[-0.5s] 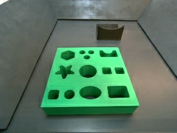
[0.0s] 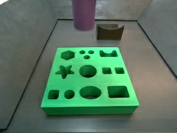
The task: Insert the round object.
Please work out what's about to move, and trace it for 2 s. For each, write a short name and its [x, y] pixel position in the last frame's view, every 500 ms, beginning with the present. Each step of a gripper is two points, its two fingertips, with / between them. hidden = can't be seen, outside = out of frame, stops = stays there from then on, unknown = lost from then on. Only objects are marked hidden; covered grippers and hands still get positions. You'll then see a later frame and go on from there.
purple cylinder: [84, 6] [85, 32] [85, 43] [85, 54] [85, 61]
green shape-hole board: [89, 81] [89, 81] [88, 81] [87, 81] [86, 81]
robot gripper: outside [72, 30]/[98, 32] [73, 41]/[97, 43] [73, 53]/[96, 55] [74, 60]/[95, 61]

